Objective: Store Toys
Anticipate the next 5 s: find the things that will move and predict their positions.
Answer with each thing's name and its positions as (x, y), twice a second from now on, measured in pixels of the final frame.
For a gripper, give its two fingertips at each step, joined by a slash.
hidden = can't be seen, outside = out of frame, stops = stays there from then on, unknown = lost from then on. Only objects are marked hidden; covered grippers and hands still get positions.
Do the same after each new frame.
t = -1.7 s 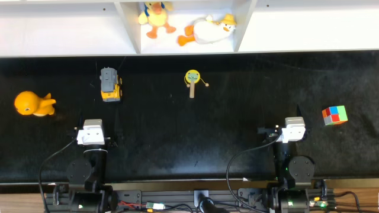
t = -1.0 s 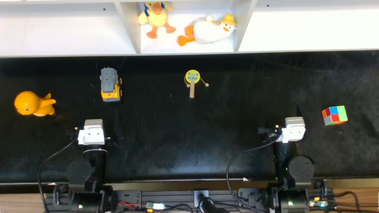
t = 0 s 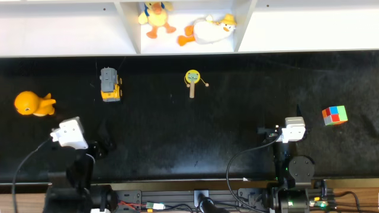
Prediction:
robot's left gripper: (73, 130)/(104, 121) (54, 136)/(85, 120) (49, 131)/(76, 115) (32, 135)/(62, 123) (15, 130)/(49, 121) (5, 131)/(38, 121) (1, 116)/(34, 110) (2, 111)/(35, 106) (12, 106)/(43, 104) (11, 108)/(41, 106) (25, 106)/(27, 106)

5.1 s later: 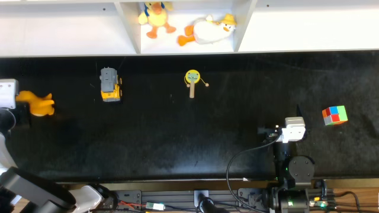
orange dinosaur toy: (33, 104) (29, 85) (24, 66) (20, 47) (27, 44) (27, 43) (28, 41) (30, 38) stops
robot's left gripper: (25, 105)/(27, 105) (17, 91)/(19, 91) (18, 65)/(20, 65) (12, 52)/(14, 51) (20, 47)/(22, 46) (20, 49)/(22, 48) (24, 43)/(26, 43) (24, 39)/(27, 38) (19, 37)/(29, 35) (11, 32)/(29, 29) (2, 33)/(36, 27)

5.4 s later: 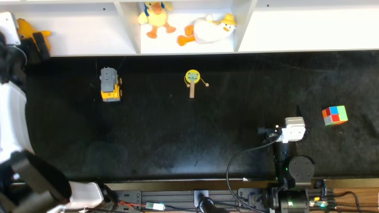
yellow and grey toy truck: (111, 85) (111, 85) (111, 85) (111, 85) (111, 84) (110, 83) (108, 83) (100, 84) (94, 72) (91, 53) (92, 41)
robot's left gripper: (6, 42)/(40, 36) (17, 78)/(51, 70) (65, 90)/(95, 88) (90, 94)/(117, 95) (102, 89)/(127, 90) (103, 90)/(118, 90) (102, 90)/(114, 90) (90, 90)/(103, 90) (85, 79)/(99, 78) (83, 59)/(96, 58) (82, 47)/(96, 46)

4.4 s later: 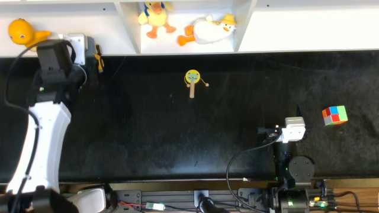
yellow and grey toy truck: (91, 55) (92, 43) (92, 33) (93, 31) stops
robot's left gripper: (83, 63)/(96, 62) (82, 49)/(96, 48) (84, 39)/(98, 39) (86, 36)/(99, 35) (78, 35)/(108, 35) (80, 40)/(111, 41) (71, 76)/(103, 73) (66, 93)/(100, 88) (70, 87)/(105, 86) (76, 103)/(111, 102) (81, 111)/(113, 108)

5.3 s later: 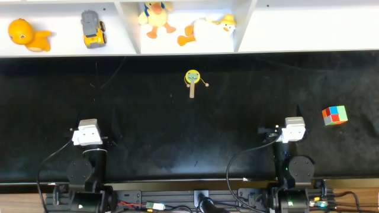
robot's right gripper: (262, 107)/(295, 105) (262, 107)/(295, 105) (262, 107)/(295, 105) (262, 107)/(295, 105) (249, 110)/(282, 107) (230, 106)/(263, 107) (205, 97)/(237, 101) (193, 108)/(222, 111) (180, 102)/(208, 102) (179, 93)/(207, 92) (180, 96)/(207, 93)

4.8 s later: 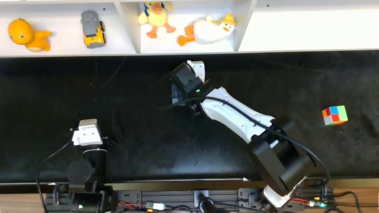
yellow rattle drum: hidden hidden hidden hidden hidden hidden (241, 97) (265, 92) (276, 68) (273, 47) (270, 32)
robot's right gripper: (180, 94)/(206, 92) (180, 96)/(207, 93) (186, 94)/(200, 93) (189, 94)/(196, 93) (189, 93)/(193, 93) (196, 100)/(199, 99) (220, 110)/(224, 110) (259, 108)/(263, 109) (274, 88)/(278, 89) (273, 52)/(277, 51) (269, 47)/(273, 46)

